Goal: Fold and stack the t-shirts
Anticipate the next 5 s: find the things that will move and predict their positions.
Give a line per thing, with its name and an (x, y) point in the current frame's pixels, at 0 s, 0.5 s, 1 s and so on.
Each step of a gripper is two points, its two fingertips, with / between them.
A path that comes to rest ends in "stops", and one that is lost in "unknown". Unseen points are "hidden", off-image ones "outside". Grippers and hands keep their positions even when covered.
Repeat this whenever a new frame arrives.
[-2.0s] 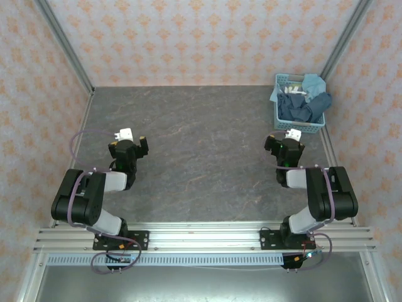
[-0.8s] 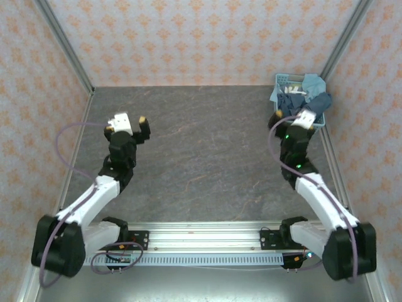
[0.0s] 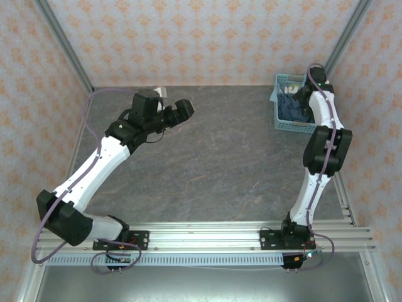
dark blue t-shirt: (301, 108) (301, 107) (309, 82) (277, 57) (203, 165) (202, 168) (202, 167) (206, 164) (195, 152) (189, 150) (192, 146)
robot's left gripper: (173, 117)/(191, 108) (176, 116)/(193, 108) (174, 118)/(191, 109) (154, 125)/(175, 115) (147, 138)/(168, 129) (188, 156)/(205, 156) (167, 153)/(185, 150) (188, 147)/(188, 147) (154, 119)/(154, 119) (141, 124)/(141, 124) (138, 125)/(138, 125)
robot's right gripper: (301, 100)/(315, 115) (297, 106)/(302, 111) (309, 71)/(309, 71) (272, 52)/(272, 52) (215, 157)/(226, 161) (246, 159)/(254, 167) (237, 166)/(237, 166) (246, 140)/(246, 140) (238, 106)/(248, 110) (213, 171)/(224, 176) (241, 141)/(241, 141)

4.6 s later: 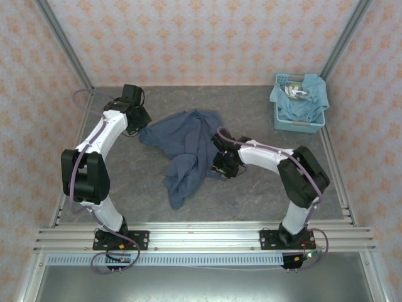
dark blue t-shirt: (188, 150) (193, 145) (197, 140) (200, 138) (204, 140) (212, 147) (210, 148) (208, 146) stops
robot's left gripper: (141, 124)/(141, 124) (138, 130)/(138, 130) (136, 141)/(136, 141) (135, 143)/(135, 143) (135, 145)/(135, 145) (136, 157)/(137, 157) (137, 156)/(137, 156) (137, 156)/(137, 156) (138, 152)/(138, 152) (141, 154)/(141, 153) (142, 157)/(142, 157)
robot's right gripper: (216, 171)/(222, 174) (249, 126)/(249, 126) (232, 136)/(243, 140) (212, 186)/(218, 188) (260, 160)/(260, 160) (273, 147)/(281, 150) (267, 186)/(274, 192) (273, 165)/(273, 165) (275, 146)/(275, 146) (273, 161)/(282, 169) (262, 181)/(269, 190)

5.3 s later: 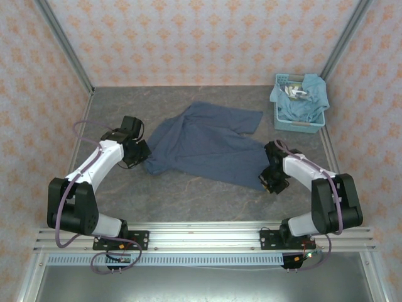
dark blue t-shirt: (208, 144) (212, 136) (178, 132) (177, 141) (177, 75) (192, 94) (193, 131) (188, 152) (178, 152) (178, 151) (190, 153)
robot's left gripper: (143, 158)/(143, 158) (137, 144)/(137, 144) (83, 112)/(83, 112) (92, 75)/(92, 75) (86, 35)/(86, 35) (112, 106)/(112, 106) (126, 192)/(126, 192) (109, 152)/(109, 152) (34, 120)/(34, 120) (98, 40)/(99, 40) (141, 84)/(159, 73)
robot's right gripper: (266, 187)/(268, 189) (269, 139)/(269, 139) (281, 103)/(281, 103) (255, 75)/(255, 75) (261, 23)/(261, 23) (270, 75)/(270, 75) (263, 166)/(263, 166) (271, 136)/(271, 136) (306, 108)/(306, 108) (279, 63)/(279, 63) (257, 80)/(265, 89)

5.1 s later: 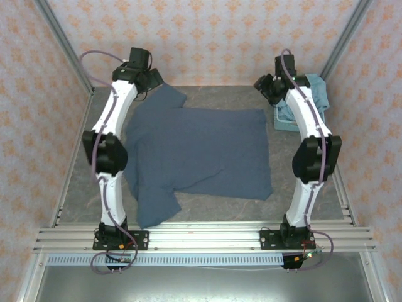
dark blue t-shirt: (193, 153) (194, 147) (195, 141) (194, 135) (193, 133) (193, 134) (193, 136) (190, 142) (190, 143) (192, 145) (194, 144)
robot's left gripper: (137, 90)/(155, 80) (142, 142)/(149, 138) (146, 145)/(149, 143) (139, 128)/(149, 123) (141, 183)/(152, 177) (148, 197)/(158, 191) (143, 192)/(143, 192) (137, 197)/(137, 197) (137, 197)/(137, 197) (139, 201)/(139, 201) (143, 199)/(143, 199)
robot's right gripper: (257, 87)/(265, 95) (247, 151)/(254, 156) (247, 142)/(252, 146) (247, 124)/(254, 129) (257, 137)/(266, 144) (263, 160)/(272, 169) (270, 171)/(278, 180) (264, 176)/(269, 182) (260, 178)/(263, 184) (268, 180)/(268, 180) (273, 187)/(273, 187)

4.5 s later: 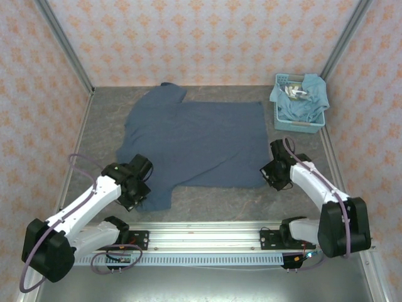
dark blue t-shirt: (192, 145) (194, 144) (196, 142) (197, 140) (197, 138) (197, 136) (197, 135) (197, 135) (197, 135) (197, 136) (197, 154)
robot's left gripper: (139, 201)/(139, 201) (143, 199)/(143, 199) (150, 162)/(151, 162) (152, 141)/(152, 141) (148, 134)/(148, 134) (148, 130)/(148, 130) (150, 127)/(150, 127) (116, 153)/(128, 145) (124, 168)/(130, 161) (125, 161)/(125, 161) (122, 187)/(122, 187)
robot's right gripper: (268, 180)/(268, 180) (273, 187)/(273, 187) (271, 180)/(271, 180) (271, 168)/(271, 168) (270, 161)/(270, 161) (269, 158)/(269, 158) (269, 153)/(269, 153) (271, 148)/(278, 157) (266, 164)/(273, 172) (270, 169)/(270, 169) (276, 182)/(276, 182)

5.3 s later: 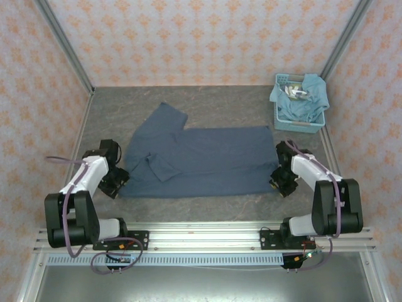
robot's left gripper: (115, 194)/(122, 186) (147, 176)/(156, 167) (160, 179)/(167, 172) (166, 170)/(166, 170) (176, 153)/(176, 153) (172, 148)/(183, 145) (172, 156)/(176, 155) (145, 164)/(146, 163) (135, 171)/(137, 170) (128, 169)/(131, 168) (140, 178)/(142, 176)
robot's right gripper: (276, 188)/(282, 193) (262, 164)/(271, 174) (260, 164)/(268, 173) (261, 162)/(268, 171) (261, 161)/(268, 170) (261, 161)/(268, 170) (268, 161)/(272, 167) (272, 162)/(272, 163) (275, 165)/(275, 165) (279, 161)/(279, 161) (265, 172)/(267, 174)

